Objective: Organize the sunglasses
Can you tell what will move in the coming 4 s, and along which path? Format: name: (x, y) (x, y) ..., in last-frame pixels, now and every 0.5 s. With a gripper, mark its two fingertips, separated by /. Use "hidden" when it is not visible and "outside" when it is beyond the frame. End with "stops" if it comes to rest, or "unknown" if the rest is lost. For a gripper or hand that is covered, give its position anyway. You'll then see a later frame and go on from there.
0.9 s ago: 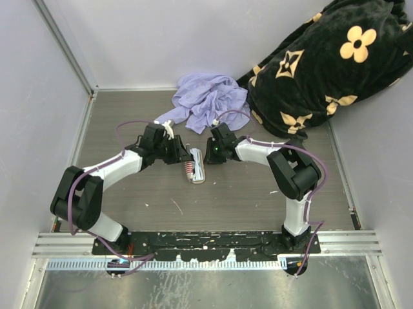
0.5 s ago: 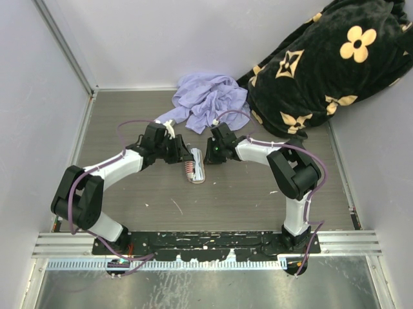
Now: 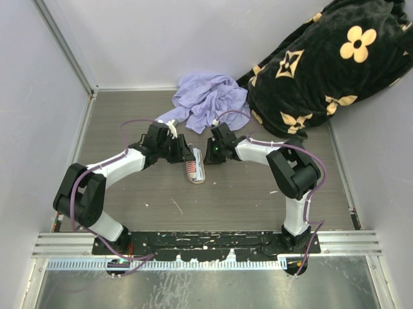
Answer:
robot's left gripper: (189, 160)/(195, 159) (191, 159)/(197, 158) (193, 159)/(199, 158) (193, 159)/(199, 158) (193, 162)/(199, 161) (181, 148)/(190, 147) (150, 143)/(164, 142) (129, 176)/(149, 170) (120, 178)/(141, 171)
robot's right gripper: (204, 163)/(206, 163) (204, 163)/(206, 163) (204, 163)/(206, 163) (204, 163)/(206, 163) (203, 163)/(206, 164) (212, 146)/(218, 145) (240, 140)/(256, 138) (258, 155)/(281, 155) (264, 157)/(287, 159)

